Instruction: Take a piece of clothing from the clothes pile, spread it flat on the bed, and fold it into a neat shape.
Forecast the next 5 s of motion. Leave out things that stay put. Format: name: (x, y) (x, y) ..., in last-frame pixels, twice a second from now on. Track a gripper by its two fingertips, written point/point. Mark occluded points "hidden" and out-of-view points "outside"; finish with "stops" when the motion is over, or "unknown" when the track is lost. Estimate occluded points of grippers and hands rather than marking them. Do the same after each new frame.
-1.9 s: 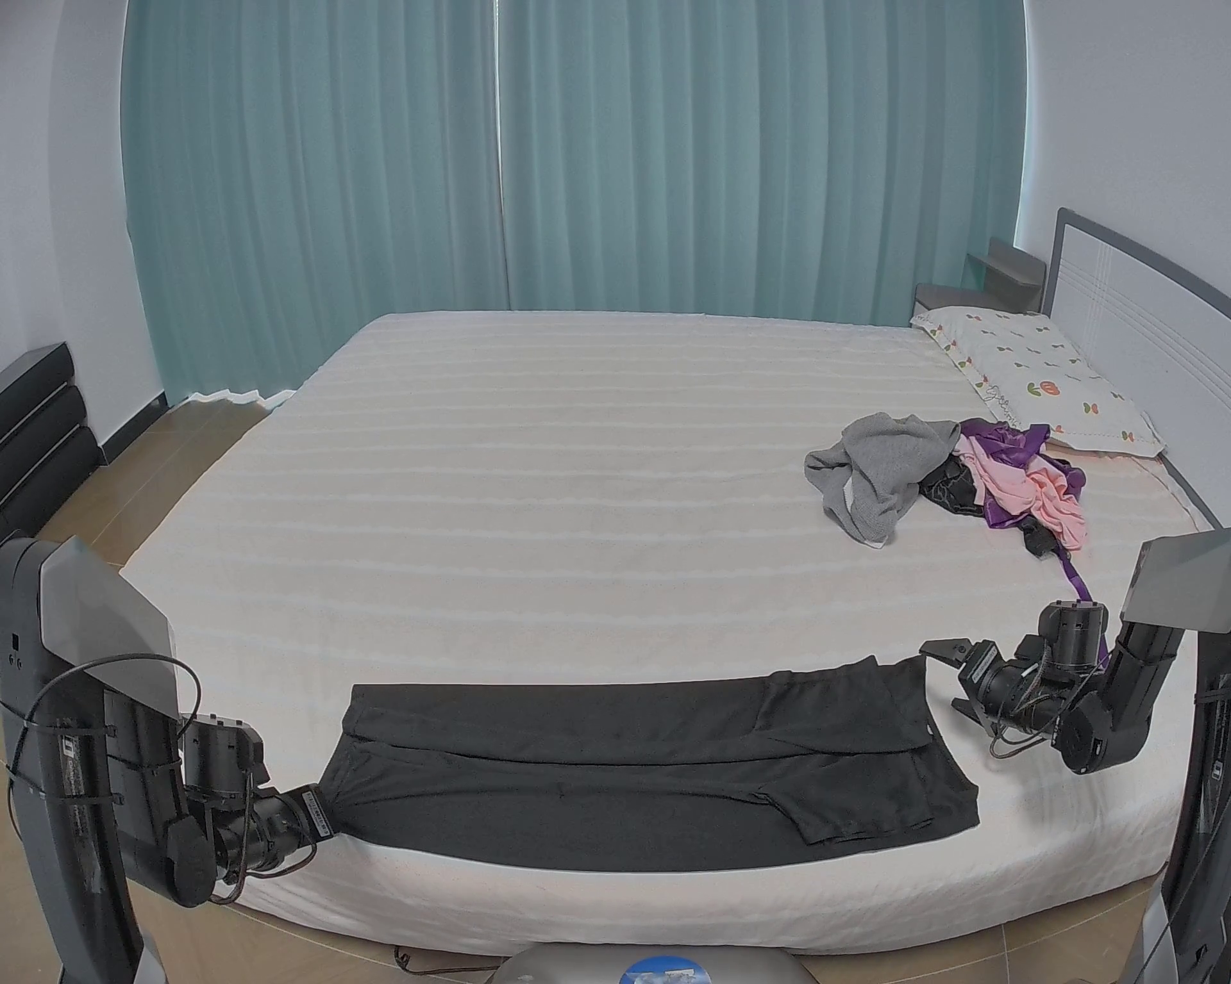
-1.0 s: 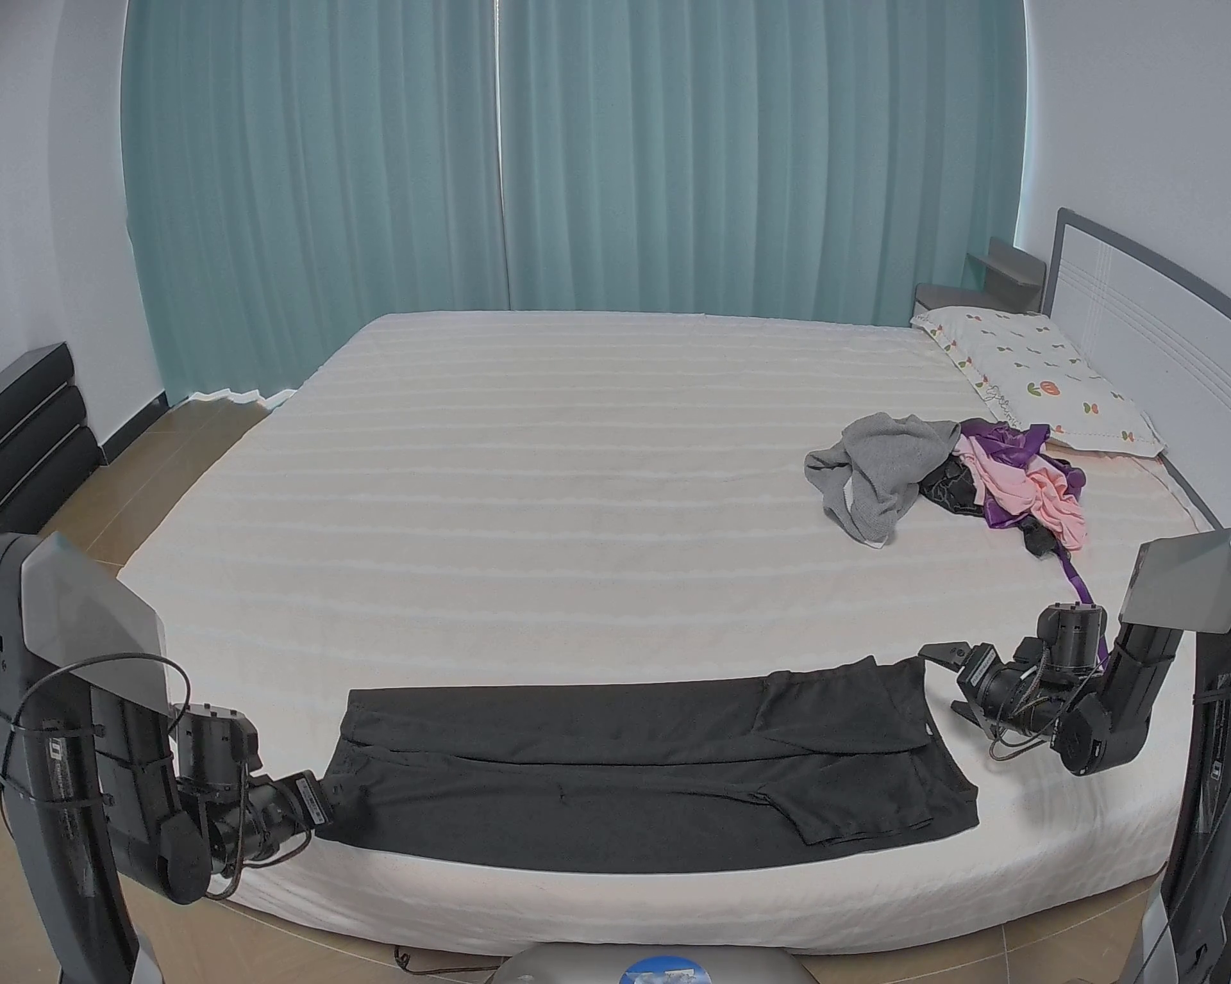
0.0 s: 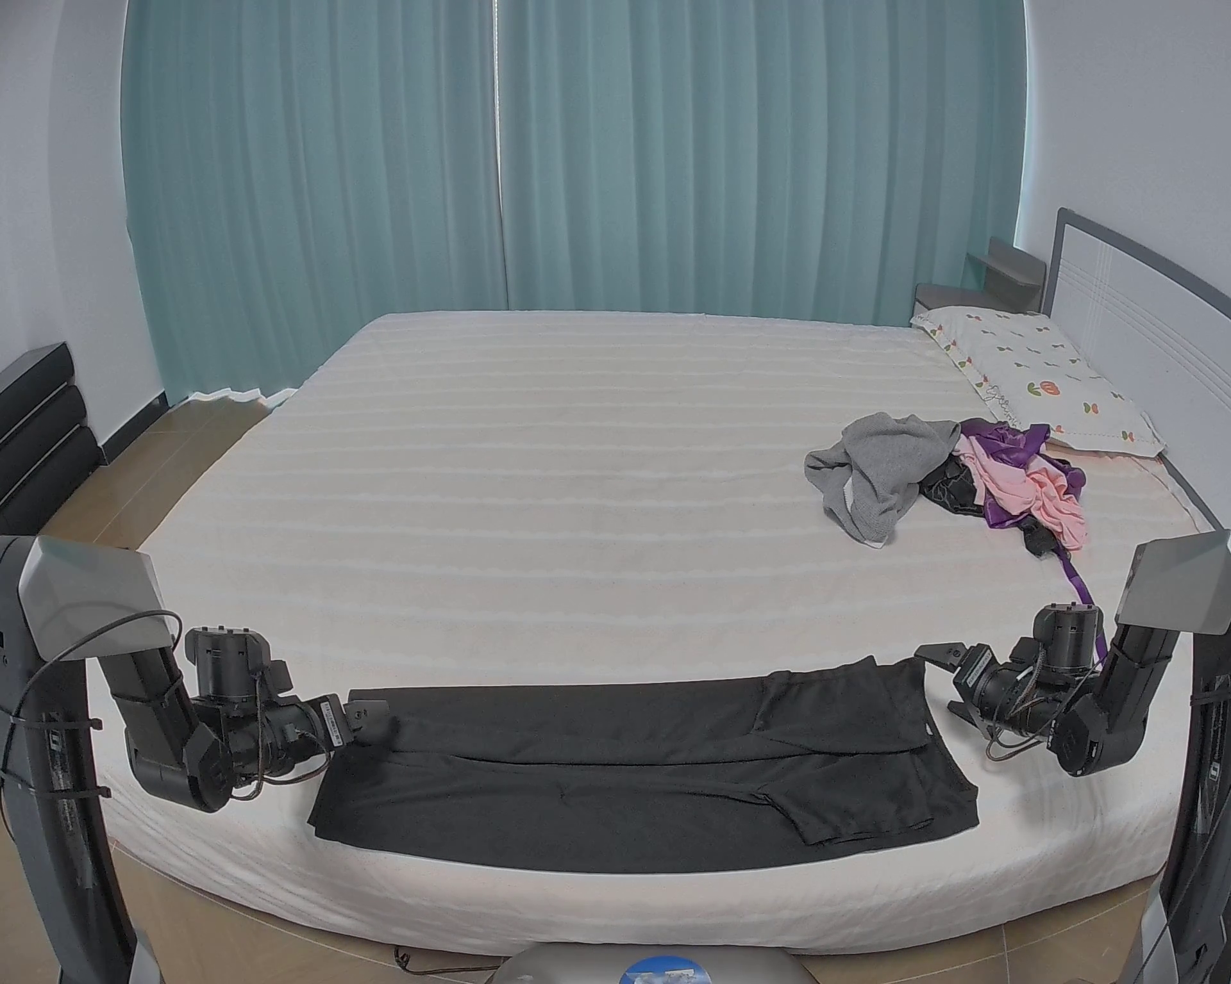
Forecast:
black trousers: (648, 771) (648, 771) (648, 771) (648, 771) (647, 758) (645, 746) (633, 739) (596, 741) (558, 742) (537, 747) (521, 753)
robot's left gripper: (319, 725)/(384, 708) (341, 735)/(407, 721) (368, 732)/(373, 731) (360, 728)/(365, 727) (365, 712)/(369, 710) (376, 701)/(380, 699) (382, 692)/(386, 690) (412, 684)/(417, 682) (464, 666)/(470, 665) (536, 650)/(542, 648) (592, 673)/(599, 671)

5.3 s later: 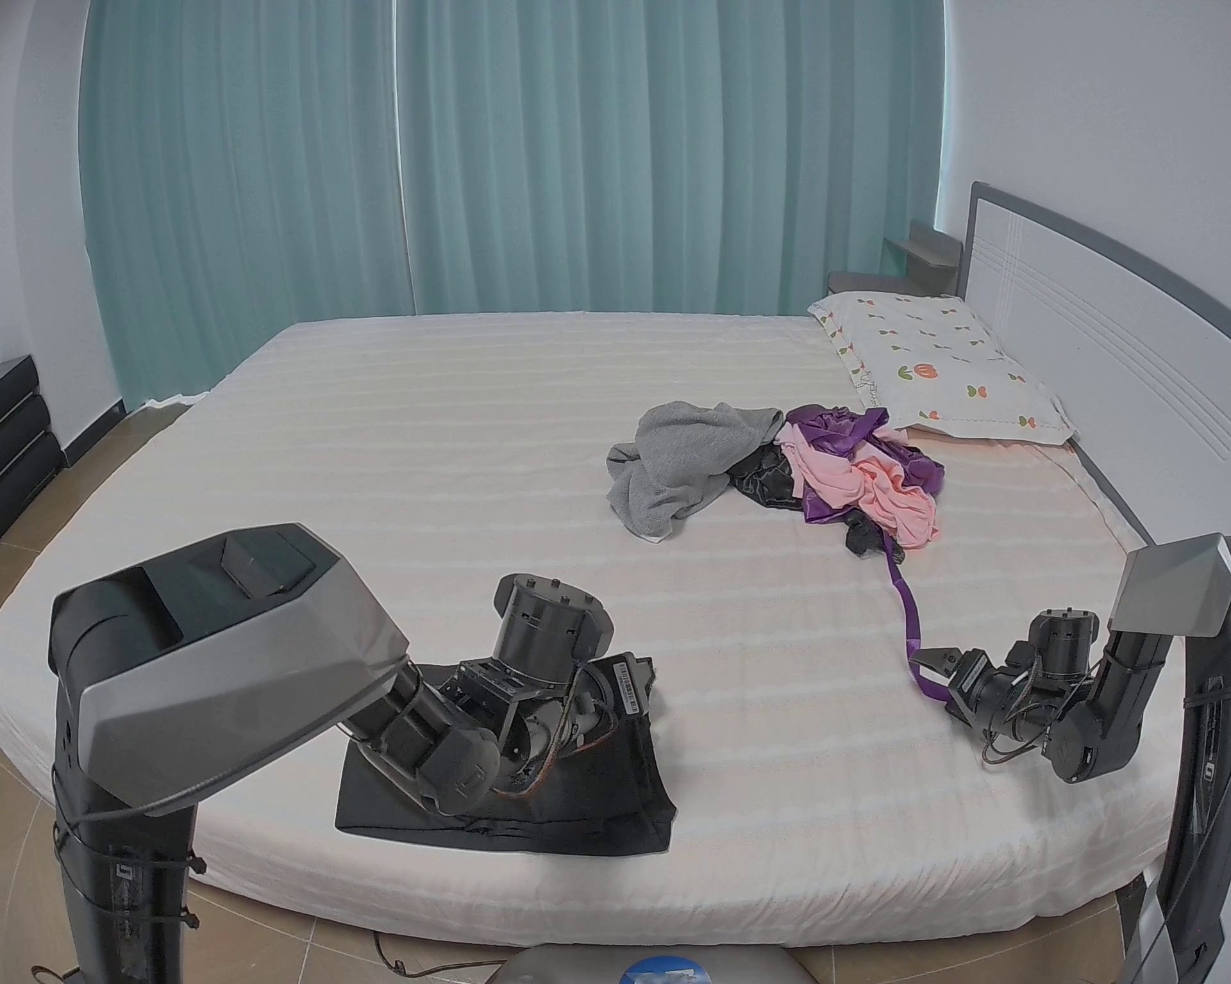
black trousers: (512, 757) (512, 759) (528, 759) (561, 759) (644, 759) (712, 762) (716, 769) stops
robot's left gripper: (592, 684)/(640, 672) (513, 691)/(599, 653) (425, 743)/(481, 676) (411, 759)/(457, 687) (411, 760)/(458, 688) stops
robot's right gripper: (914, 660)/(947, 709) (898, 664)/(931, 712) (817, 709)/(860, 748) (806, 719)/(848, 758) (804, 714)/(847, 748) (819, 754)/(872, 765) (827, 760)/(880, 772) (848, 795)/(851, 795) (885, 808)/(888, 808) (880, 806)/(916, 801) (845, 692)/(890, 710)

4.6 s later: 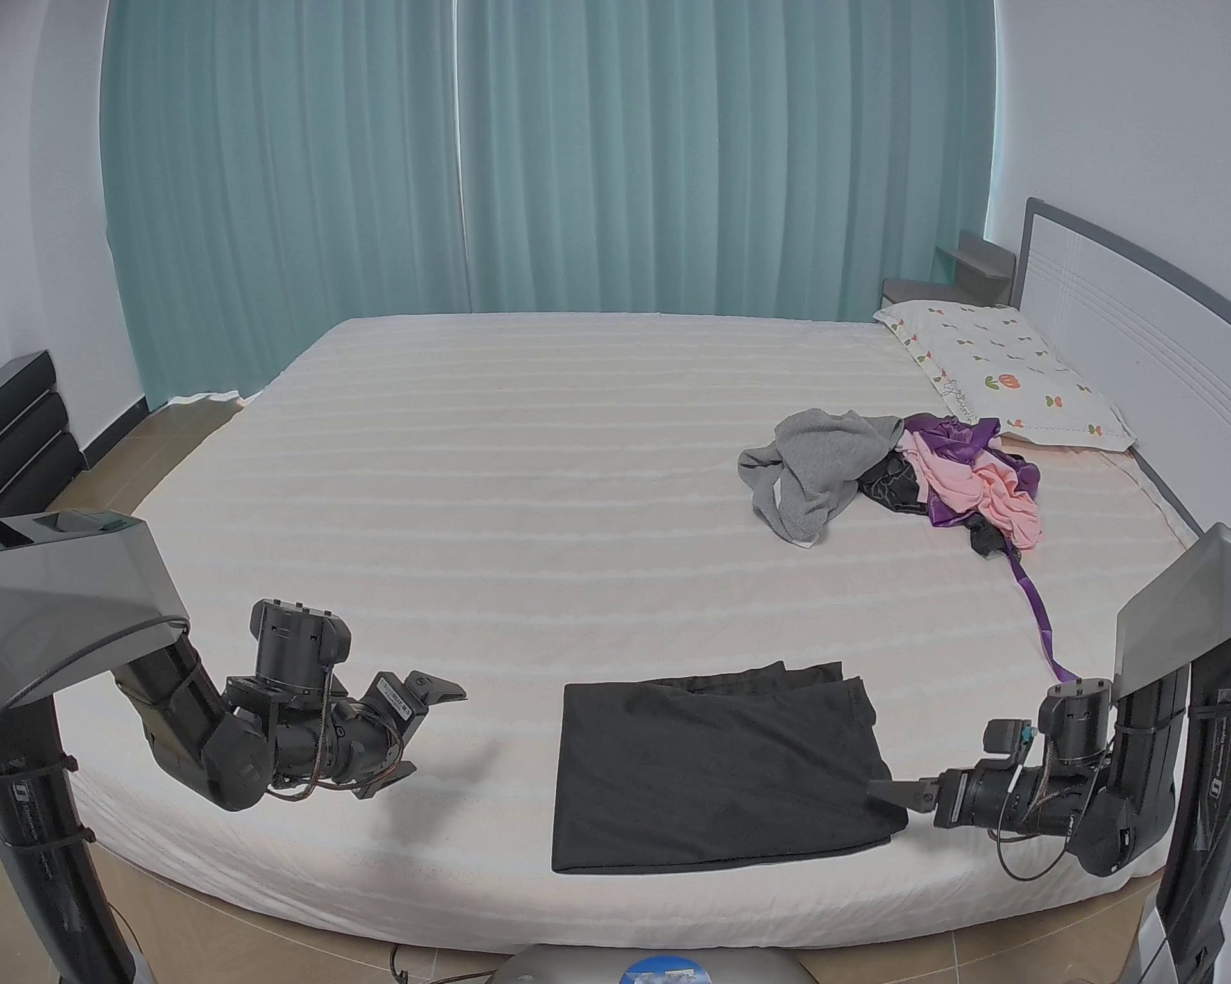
robot's left gripper: (413, 766)/(461, 696) (414, 766)/(463, 696) (414, 768)/(463, 699) (415, 767)/(465, 699) (424, 761)/(477, 696) (488, 704)/(551, 650) (545, 697)/(615, 657) (582, 685)/(592, 680) (572, 679)/(576, 676) (567, 684)/(581, 675) (535, 715)/(599, 666)
robot's right gripper: (873, 789)/(922, 786) (836, 680)/(880, 700) (821, 677)/(864, 698) (856, 679)/(859, 681) (868, 669)/(870, 671) (863, 674)/(865, 676) (861, 662)/(863, 664) (859, 659)/(861, 661) (857, 658)/(859, 660) (846, 660)/(860, 672) (853, 673)/(890, 706)

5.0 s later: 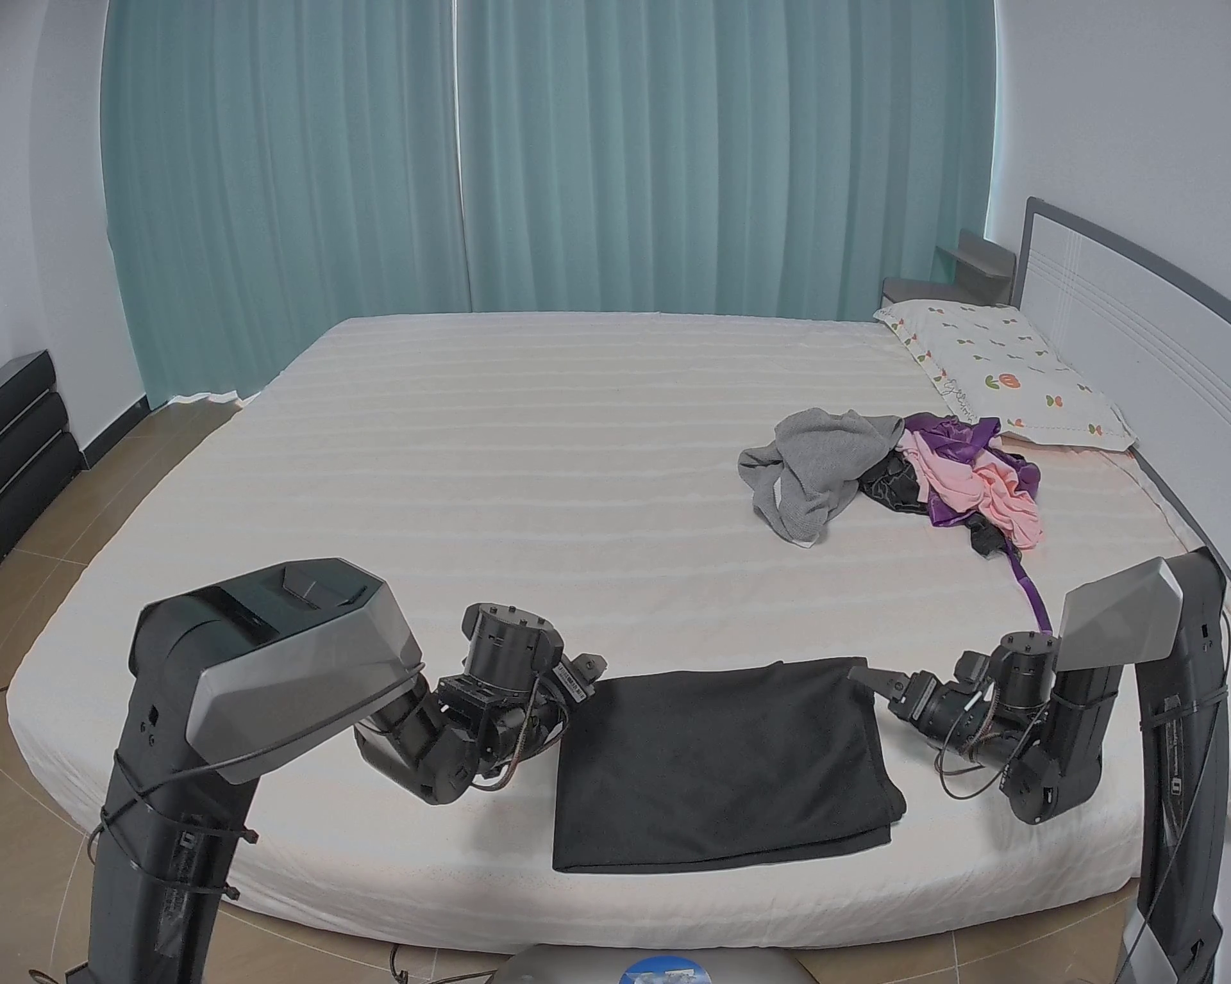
robot's left gripper: (535, 715)/(599, 666) (523, 726)/(584, 671) (522, 722)/(583, 666) (522, 722)/(583, 666) (519, 731)/(588, 685) (543, 748)/(618, 715) (548, 764)/(624, 735) (583, 751)/(588, 749) stops
robot's right gripper: (853, 673)/(890, 706) (870, 778)/(910, 809) (887, 813)/(891, 815) (891, 816)/(896, 818) (883, 780)/(926, 804) (896, 745)/(932, 777) stops

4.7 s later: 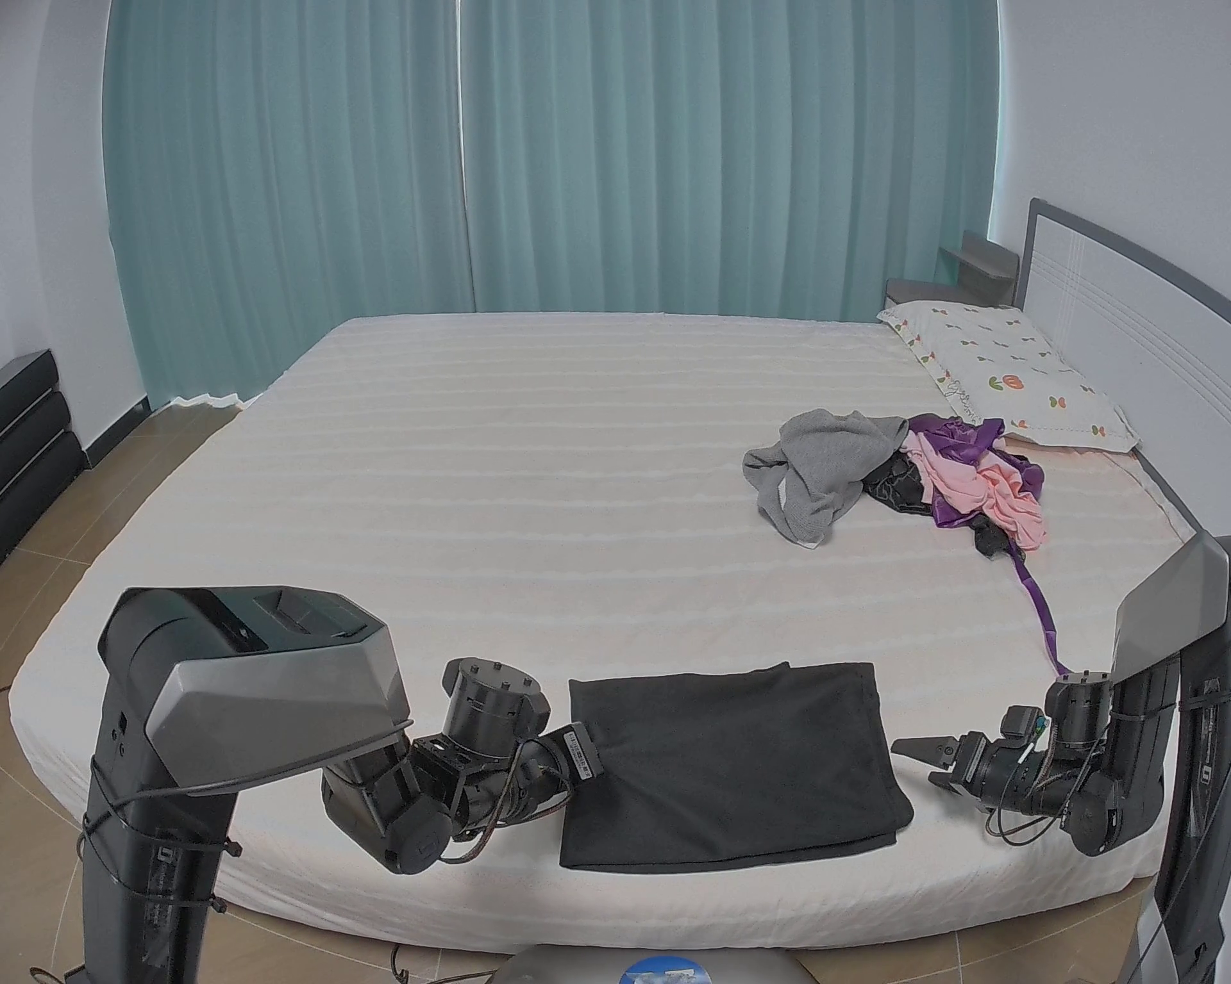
robot's left gripper: (581, 750)/(586, 748) (577, 748)/(581, 746) (575, 747)/(580, 745) (570, 749)/(575, 747) (569, 747)/(573, 745) (568, 757)/(579, 753) (540, 770)/(616, 733) (472, 762)/(532, 703) (359, 730)/(411, 660) (223, 665)/(284, 603) (80, 694)/(142, 664)
robot's right gripper: (893, 749)/(929, 780) (893, 749)/(929, 780) (893, 750)/(929, 780) (893, 750)/(929, 780) (893, 750)/(929, 781) (893, 751)/(929, 781) (892, 752)/(928, 782) (891, 750)/(927, 781) (918, 722)/(955, 761) (1029, 635)/(1065, 672) (1108, 714)/(1147, 715)

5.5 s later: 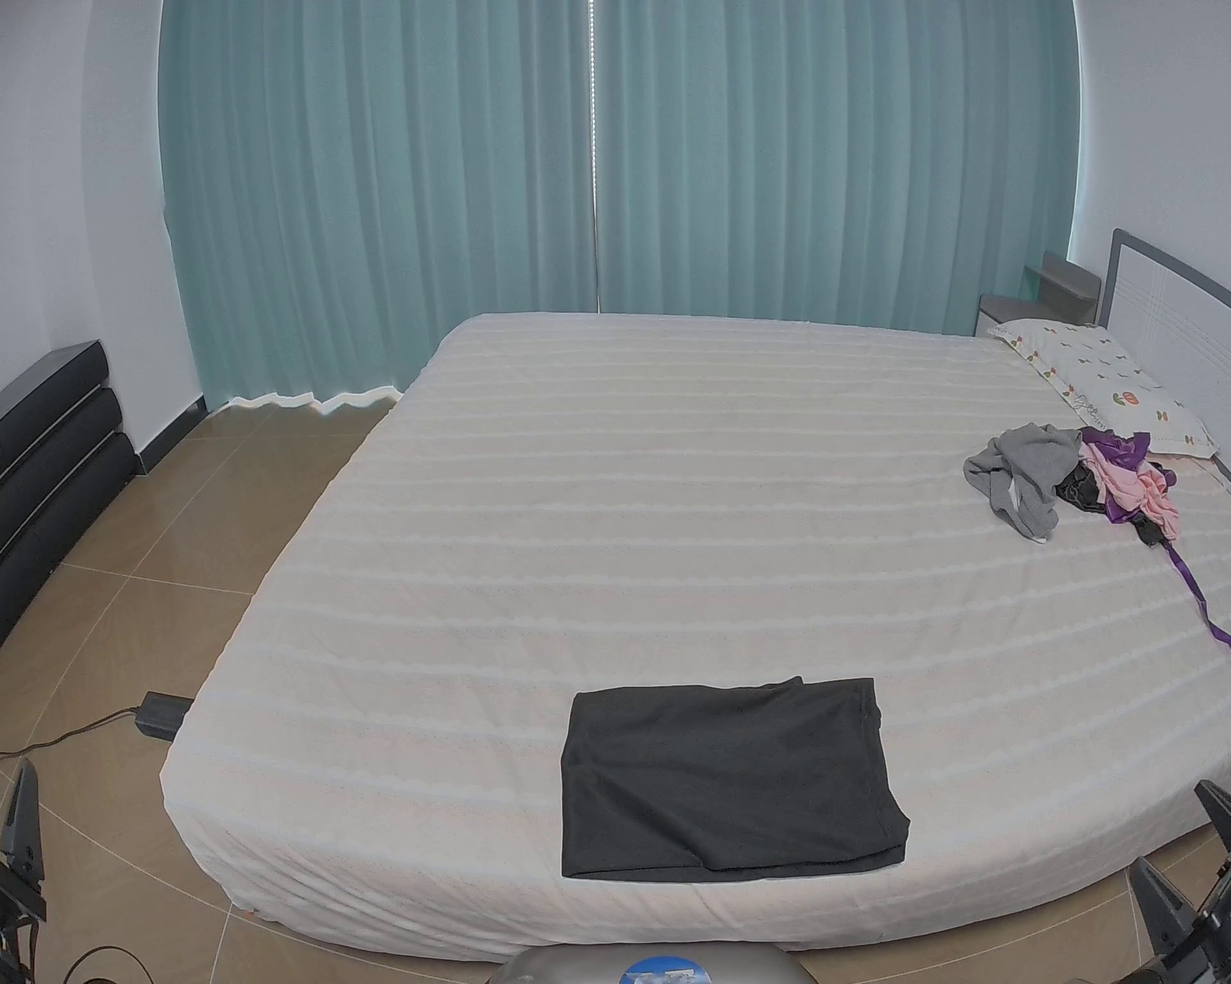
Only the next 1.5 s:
robot's left gripper: outside/(33, 764) outside/(20, 771) (28, 790)/(105, 833) (64, 813)/(145, 868)
robot's right gripper: (1134, 855)/(1194, 786) (1222, 772)/outside (1195, 788)/outside (1159, 825)/(1225, 780)

